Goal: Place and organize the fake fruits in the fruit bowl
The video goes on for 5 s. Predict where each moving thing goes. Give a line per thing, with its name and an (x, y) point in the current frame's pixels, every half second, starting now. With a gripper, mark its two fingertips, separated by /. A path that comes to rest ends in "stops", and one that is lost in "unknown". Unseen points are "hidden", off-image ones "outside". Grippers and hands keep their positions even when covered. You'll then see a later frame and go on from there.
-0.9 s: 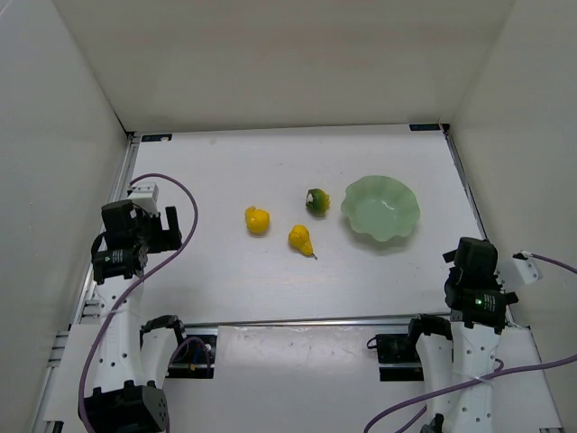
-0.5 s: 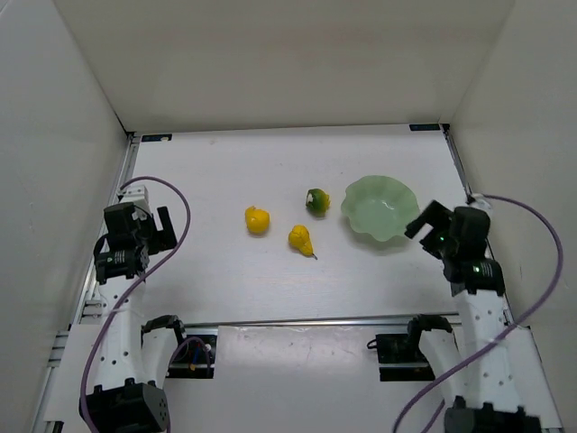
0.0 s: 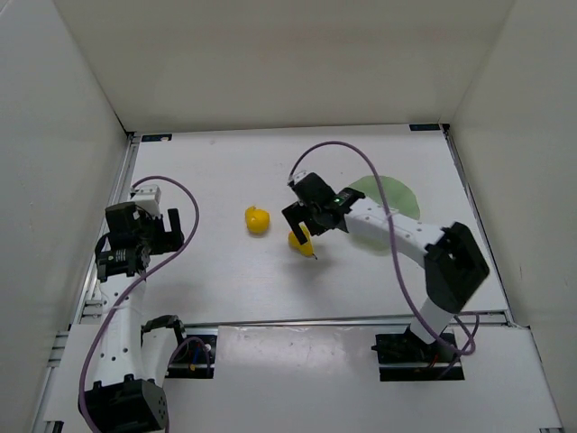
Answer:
yellow pear: (301, 240) (296, 233) (330, 194) (375, 200) (383, 206) (385, 209) (388, 213) stops
round yellow fruit: (257, 220) (257, 220) (257, 220) (258, 213) (250, 205) (248, 205) (249, 207) hidden hidden (362, 213) (362, 213)
robot's left gripper: (151, 238)/(182, 236) (184, 216)/(212, 226) (218, 210)/(242, 224) (239, 213)/(261, 227) (241, 204)/(263, 218) (244, 192)/(265, 208) (247, 204)/(261, 216) (319, 160)/(333, 175) (363, 187)/(378, 210) (282, 118)/(309, 135) (146, 189)/(178, 190)
robot's right gripper: (302, 235)/(328, 219) (289, 240)/(308, 229) (328, 208)/(333, 208) (380, 201)/(402, 209) (380, 196)/(410, 205) (378, 202)/(408, 210) (379, 200)/(410, 208) (407, 204)/(436, 220) (438, 199)/(468, 221) (376, 196)/(408, 197) (304, 188)/(328, 178)

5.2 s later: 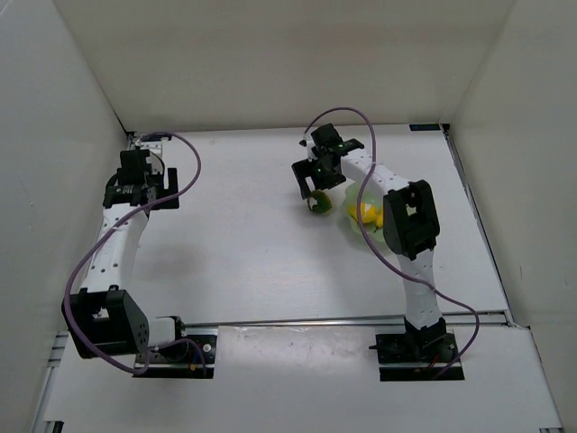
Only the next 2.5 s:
green lime: (319, 201) (318, 204) (317, 206) (359, 201) (383, 213) (386, 222)
robot's left gripper: (138, 201)/(170, 201) (137, 213)/(168, 211) (137, 212)/(168, 209) (134, 212)/(166, 208) (132, 214)/(165, 210) (128, 232)/(162, 228)
robot's right gripper: (303, 197)/(326, 188) (302, 209)/(320, 203) (308, 211)/(322, 206) (365, 175)/(381, 180) (379, 179)/(410, 190) (416, 219)/(443, 241)

